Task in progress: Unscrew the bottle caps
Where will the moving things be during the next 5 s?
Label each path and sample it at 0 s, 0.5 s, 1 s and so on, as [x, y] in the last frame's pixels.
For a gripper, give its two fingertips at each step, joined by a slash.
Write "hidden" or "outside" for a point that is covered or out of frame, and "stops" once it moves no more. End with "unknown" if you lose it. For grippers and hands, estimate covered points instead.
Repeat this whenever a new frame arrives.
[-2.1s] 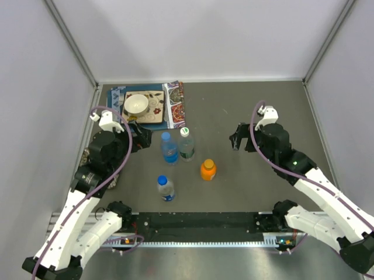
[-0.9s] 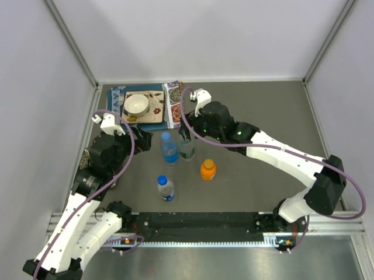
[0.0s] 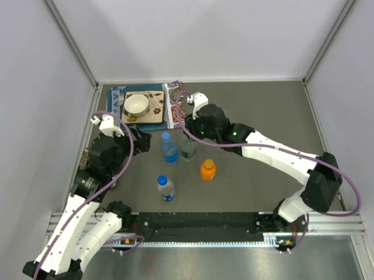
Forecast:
clear bottle with green label: [188, 146] [202, 128] [209, 121] [200, 130] [197, 126] [196, 125] [198, 123] [199, 121] [198, 121] [199, 130] [200, 141]
white and green bottle cap: hidden hidden hidden [226, 105] [223, 100] [219, 97] [219, 96] [218, 95] [216, 94] [217, 103] [219, 114]
robot's left gripper: [131, 137]/[150, 134] [133, 123]/[153, 120] [179, 98]/[188, 103] [189, 110]/[193, 124] [196, 119]/[200, 135] [199, 126]/[202, 137] [199, 124]/[202, 133] [198, 120]/[205, 129] [197, 118]/[205, 127] [197, 119]/[205, 128] [206, 139]/[210, 150]
robot's right gripper: [185, 131]/[191, 128] [206, 108]/[213, 106] [223, 104]/[227, 104] [222, 104]/[225, 103] [219, 100]/[221, 99] [213, 100]/[215, 99] [221, 97]/[232, 94] [221, 86]/[232, 86] [213, 90]/[221, 90] [215, 91]/[218, 91] [217, 111]/[219, 108]

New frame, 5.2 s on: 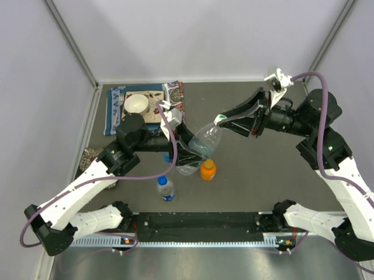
clear bottle with green label: [201, 146] [199, 160] [199, 158] [201, 148] [198, 129] [195, 121] [194, 119] [194, 119] [195, 120] [201, 138] [202, 155]
white and green bottle cap: [220, 120] [224, 140] [224, 139] [225, 126] [215, 105] [211, 93] [209, 90] [209, 91] [210, 92] [220, 114] [224, 134]
robot's left gripper: [206, 147]/[207, 158] [206, 162]/[200, 172] [206, 162]/[201, 172] [206, 150]/[205, 160] [200, 129]/[204, 139] [193, 119]/[201, 127] [191, 118]/[200, 125] [191, 118]/[200, 125] [192, 120]/[201, 127] [207, 138]/[210, 149] [208, 156]/[206, 166]
robot's right gripper: [217, 121]/[218, 116] [221, 144]/[219, 136] [222, 145]/[220, 137] [216, 137]/[218, 111] [222, 100]/[234, 89] [213, 93]/[229, 90] [205, 91]/[220, 90] [204, 91]/[214, 91] [205, 94]/[210, 93] [214, 116]/[217, 110] [217, 141]/[216, 132]

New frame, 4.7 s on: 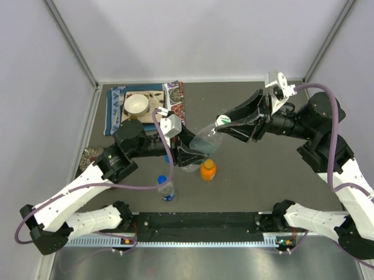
clear bottle with green label: [203, 145] [202, 160] [201, 160] [203, 146] [201, 133] [199, 124] [194, 118] [195, 119] [195, 123] [198, 139] [197, 151]
white and green bottle cap: [223, 121] [224, 140] [223, 140] [223, 123] [218, 106] [211, 96] [206, 89] [206, 90] [207, 94] [212, 112] [216, 130]
robot's left gripper: [208, 145]/[210, 156] [209, 161]/[205, 171] [207, 162]/[203, 171] [208, 148]/[207, 157] [205, 135]/[208, 144] [199, 123]/[206, 130] [193, 119]/[201, 125] [193, 119]/[201, 125] [194, 121]/[202, 127] [205, 143]/[206, 153] [200, 165]/[196, 174]
robot's right gripper: [215, 125]/[216, 117] [219, 148]/[216, 138] [218, 148]/[215, 138] [212, 146]/[209, 122] [211, 106]/[220, 88] [206, 93]/[222, 89] [202, 91]/[218, 89] [205, 91]/[212, 90] [205, 92]/[209, 91] [211, 117]/[213, 111] [216, 148]/[213, 139]

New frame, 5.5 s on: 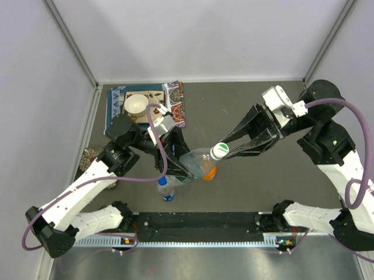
clear bottle with green label: [196, 165] [191, 154] [185, 144] [179, 134] [179, 135] [180, 136] [183, 135] [189, 135] [197, 133] [198, 133] [209, 119]
white and green bottle cap: [220, 150] hidden hidden hidden hidden [251, 134] stops
robot's left gripper: [199, 166]/[194, 175] [202, 153]/[200, 162] [191, 135]/[193, 144] [182, 133]/[185, 142] [182, 135]/[185, 144] [182, 136]/[186, 144] [182, 137]/[186, 145] [191, 136]/[195, 142] [198, 134]/[202, 140] [200, 134]/[204, 141] [187, 124]/[198, 142]
robot's right gripper: [223, 155]/[219, 146] [243, 91]/[248, 86] [258, 127]/[263, 128] [256, 132]/[261, 133] [253, 134]/[257, 135] [249, 134]/[255, 136] [247, 112]/[261, 118] [234, 93]/[245, 87] [210, 111]/[221, 103] [208, 109]/[212, 106] [218, 93]/[223, 91]

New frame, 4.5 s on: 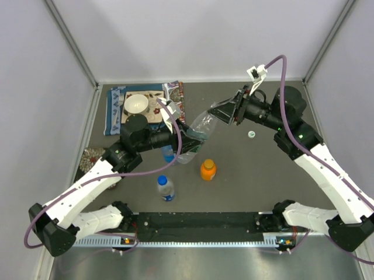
clear bottle with green label: [198, 133] [209, 119] [250, 88] [266, 95] [263, 98] [263, 102] stops
robot's left gripper: [200, 134]/[204, 141] [186, 124]/[198, 142] [152, 128]/[168, 146] [157, 136]/[174, 151] [160, 135]/[176, 149] [161, 135]/[177, 150] [161, 136]/[177, 151] stops
robot's right gripper: [208, 109]/[212, 106] [219, 92]/[224, 90] [265, 66]/[272, 68] [277, 75]/[283, 77] [273, 76]/[279, 78] [271, 82]/[277, 84] [264, 86]/[276, 89] [264, 87]/[272, 89] [261, 87]/[275, 90] stops

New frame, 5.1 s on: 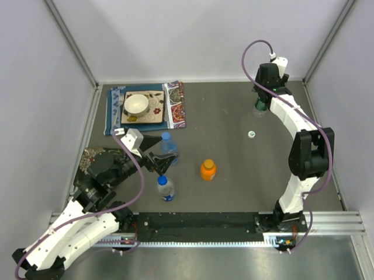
robot's left gripper: [163, 138]/[178, 153] [163, 138]/[178, 153] [163, 139]/[178, 154] [164, 139]/[179, 154] [164, 139]/[179, 154] [164, 139]/[179, 154] [164, 139]/[179, 154] [164, 139]/[179, 154] [164, 139]/[179, 154] [153, 135]/[171, 145] [151, 135]/[170, 143]
robot's right gripper: [261, 87]/[275, 91] [261, 87]/[276, 91] [261, 87]/[275, 91] [263, 87]/[273, 90] [260, 87]/[276, 91] [262, 87]/[274, 91] [263, 88]/[273, 90] [260, 87]/[276, 91] [259, 80]/[277, 86] [217, 115]/[236, 113] [202, 154]/[219, 147]

